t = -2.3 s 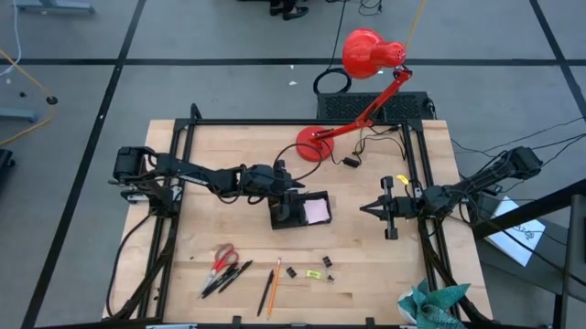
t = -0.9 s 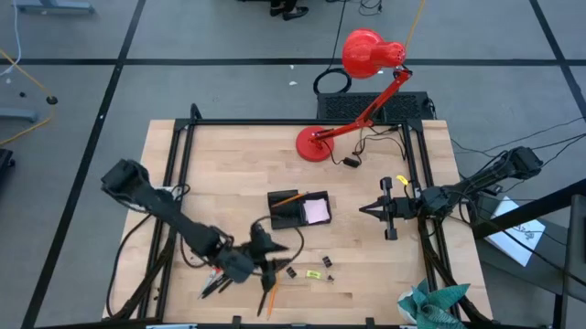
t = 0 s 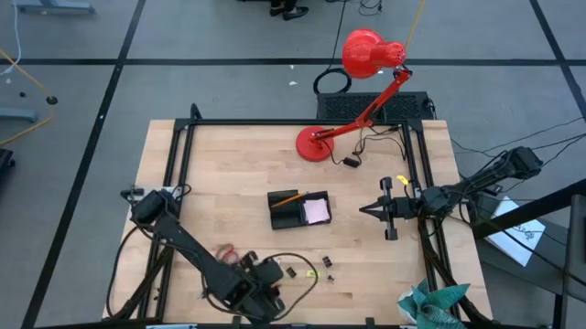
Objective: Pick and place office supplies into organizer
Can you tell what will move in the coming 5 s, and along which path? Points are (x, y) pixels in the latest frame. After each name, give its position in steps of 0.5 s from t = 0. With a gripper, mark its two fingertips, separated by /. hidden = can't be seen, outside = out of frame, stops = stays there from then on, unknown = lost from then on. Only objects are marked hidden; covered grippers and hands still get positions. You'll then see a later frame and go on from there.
black pen with grip: hidden hidden hidden hidden hidden hidden hidden (278, 241) (299, 205) (296, 194) (290, 195)
robot's left gripper: (272, 273)/(278, 284) (242, 260)/(246, 270) (244, 263)/(247, 273) (243, 262)/(247, 272) (244, 262)/(247, 271) (246, 266)/(246, 268) (257, 259)/(258, 261) (284, 237)/(285, 240) (305, 194)/(305, 197) (297, 189)/(297, 191) (290, 190)/(291, 193)

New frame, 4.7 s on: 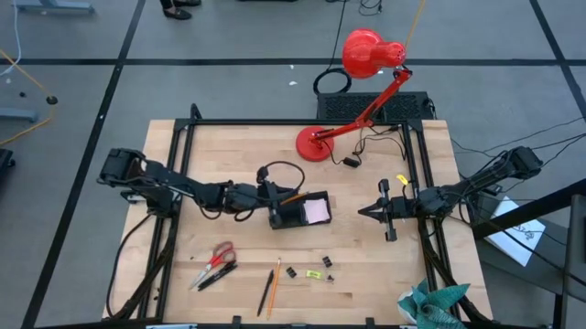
robot's left gripper: (293, 189)/(294, 192) (288, 192)/(288, 195) (287, 196)/(287, 198) (287, 194)/(288, 200) (294, 190)/(296, 199) (271, 222)/(273, 232) (252, 252)/(255, 261) (266, 275)/(270, 283) (265, 281)/(269, 290) (267, 284)/(271, 292) (258, 276)/(262, 284)

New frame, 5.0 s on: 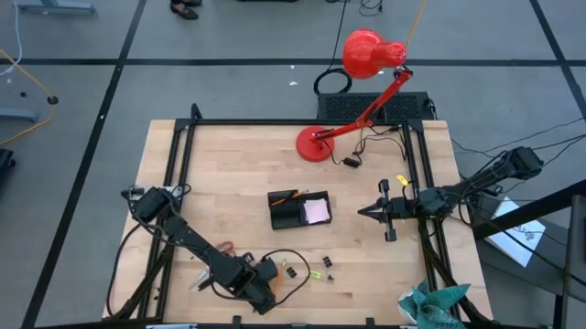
slim black pen: hidden hidden hidden hidden (301, 228) (305, 207) (295, 194) (290, 193) stops
robot's left gripper: (258, 276)/(262, 284) (256, 271)/(259, 278) (262, 272)/(262, 274) (287, 242)/(287, 243) (314, 220)/(314, 221) (304, 207)/(304, 208) (299, 195)/(299, 197) (289, 194)/(289, 196) (289, 191)/(290, 193) (291, 195)/(292, 196) (291, 195)/(292, 199)

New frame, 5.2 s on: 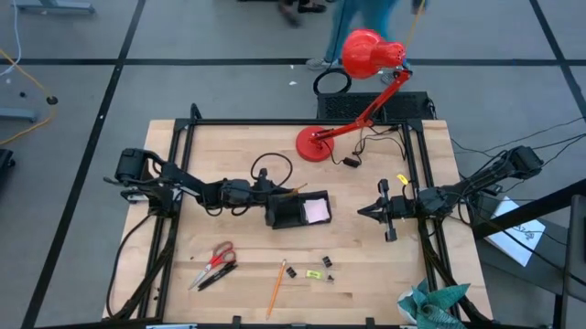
robot's left gripper: (291, 194)/(292, 201) (284, 193)/(285, 201) (254, 219)/(254, 219) (272, 242)/(272, 243) (278, 231)/(278, 232) stops
robot's right gripper: (358, 211)/(358, 211) (358, 212)/(358, 212) (358, 212)/(358, 212) (358, 220)/(358, 219) (351, 247)/(348, 236) (328, 259)/(328, 247) (320, 271)/(321, 259) (323, 269)/(324, 258) (324, 268)/(325, 257) (323, 267)/(324, 257) (321, 261)/(321, 261)

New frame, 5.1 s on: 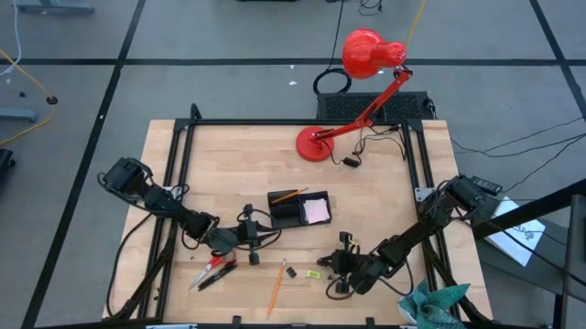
black binder clip: (321, 261) (304, 242) (295, 228) (292, 223) stops
robot's right gripper: (320, 261)/(320, 261) (304, 240)/(304, 240) (293, 225)/(293, 225) (290, 217)/(290, 217) (285, 216)/(285, 216) (286, 217)/(286, 216) (287, 220)/(287, 215) (297, 226)/(297, 218) (304, 271)/(303, 262) (289, 278)/(288, 263) (288, 283)/(287, 268)

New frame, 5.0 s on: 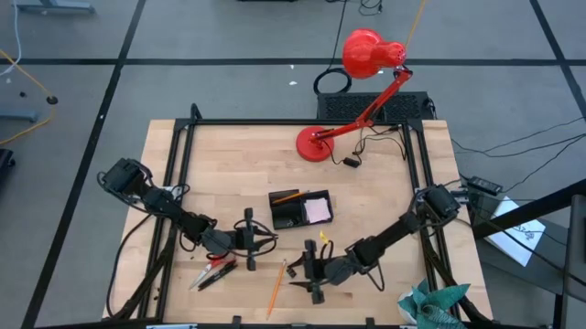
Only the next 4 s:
small black binder clip: hidden hidden hidden hidden hidden hidden (310, 266) (300, 243) (290, 221)
robot's right gripper: (288, 283)/(287, 268) (307, 284)/(305, 269) (322, 291)/(318, 278) (322, 291)/(318, 277) (321, 282)/(320, 277) (319, 278)/(319, 277) (305, 273)/(304, 272) (290, 230)/(290, 228) (278, 218)/(278, 216)

